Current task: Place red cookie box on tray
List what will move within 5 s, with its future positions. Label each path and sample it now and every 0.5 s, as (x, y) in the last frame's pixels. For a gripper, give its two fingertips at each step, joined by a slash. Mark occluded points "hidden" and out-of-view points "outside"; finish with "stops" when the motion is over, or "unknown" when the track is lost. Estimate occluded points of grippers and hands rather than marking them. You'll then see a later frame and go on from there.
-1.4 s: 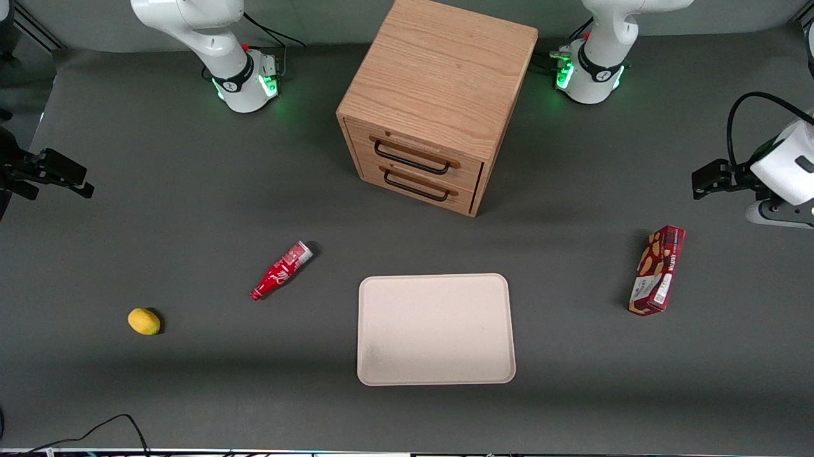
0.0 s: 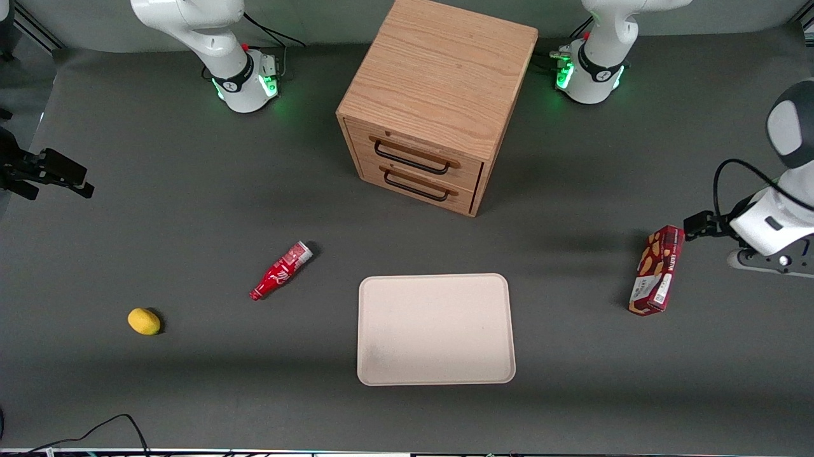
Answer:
red cookie box: (656, 270) (656, 270) (656, 270) (656, 270) (656, 270) (657, 271) (676, 262) (708, 233) (684, 224) (562, 273) (499, 312)
gripper: (688, 236)/(738, 241) (670, 256)/(713, 269) (657, 264)/(696, 275) (647, 267)/(684, 278) (645, 269)/(681, 279) (655, 273)/(664, 276) (668, 273)/(671, 274) (715, 232)/(718, 233) (705, 220)/(709, 221) (548, 283)/(551, 283) (487, 322)/(490, 322)

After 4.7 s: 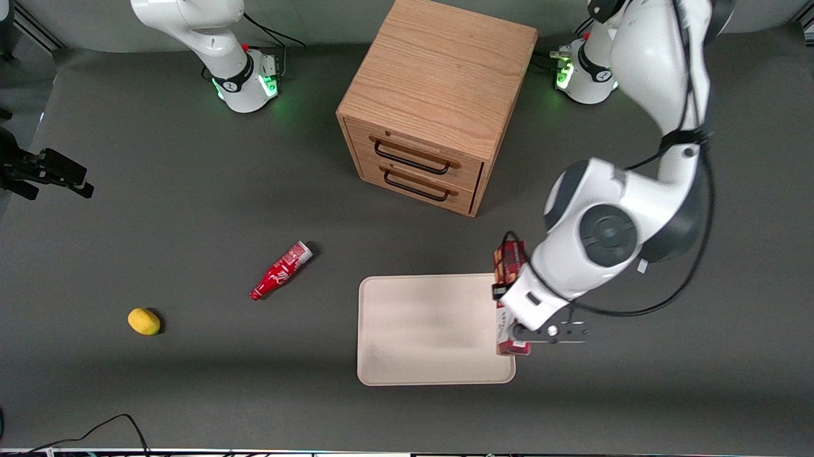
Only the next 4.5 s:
red cookie box: (513, 297) (488, 324) (492, 331) stops
gripper: (510, 304)/(513, 304) (486, 330)/(489, 330) (491, 336)/(493, 336) (487, 337)/(499, 336) (477, 337)/(515, 335) (527, 324)/(571, 322) (605, 264)/(658, 266) (699, 198)/(759, 202) (729, 187)/(787, 189) (724, 187)/(782, 189)

